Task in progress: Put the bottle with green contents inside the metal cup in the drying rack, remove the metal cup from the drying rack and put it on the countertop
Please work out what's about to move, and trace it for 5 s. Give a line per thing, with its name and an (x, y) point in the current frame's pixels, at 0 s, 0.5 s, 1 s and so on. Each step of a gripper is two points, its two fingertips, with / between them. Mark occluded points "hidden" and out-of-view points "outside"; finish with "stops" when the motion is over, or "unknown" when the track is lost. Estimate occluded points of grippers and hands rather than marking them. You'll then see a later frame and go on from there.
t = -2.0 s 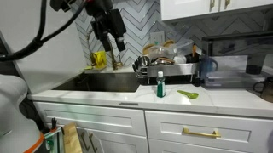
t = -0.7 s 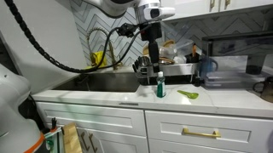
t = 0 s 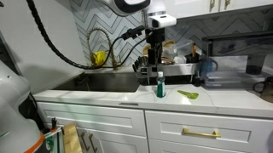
small bottle of green liquid: (161, 85) (161, 85) (161, 85) (159, 77) (156, 67) (153, 58) (146, 49) (143, 51) (142, 53) (141, 57) (144, 57)
gripper: (155, 72)/(159, 64) (157, 76)/(160, 69) (159, 78)/(161, 73) (160, 77)/(161, 75) (160, 69)/(160, 66) (152, 49)/(152, 47) (144, 41)/(144, 38) (141, 43)/(141, 40) (141, 44)/(141, 41) (140, 49)/(140, 46) (143, 49)/(144, 46)

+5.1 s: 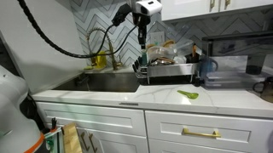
small bottle of green liquid: (144, 57) (143, 60) (143, 62) stops
gripper: (143, 49)/(144, 46) (143, 53)/(143, 51) (143, 58)/(144, 55) (143, 62)/(144, 54) (143, 61)/(144, 51) (144, 60)/(143, 51) (144, 58)/(139, 53) (145, 58)/(139, 54) (146, 60)/(140, 56) (148, 61)/(142, 57) (149, 63)/(144, 60)

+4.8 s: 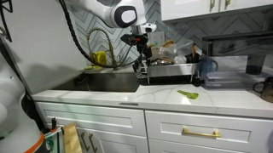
small bottle of green liquid: (144, 63) (144, 63) (144, 58) (144, 53) (142, 55) (140, 66) (140, 80) (142, 86) (144, 87) stops
metal cup: (144, 65) (144, 65) (144, 60) (145, 55) (142, 57) (140, 68) (141, 83) (143, 88) (144, 90) stops
gripper: (149, 63)/(143, 59) (149, 63)/(144, 59) (148, 58)/(144, 54) (148, 53)/(145, 49) (144, 53)/(141, 51) (142, 66)/(140, 63) (142, 81)/(141, 76) (144, 86)/(143, 81) (145, 87)/(146, 82) (147, 86)/(148, 79) (153, 71)/(154, 66)

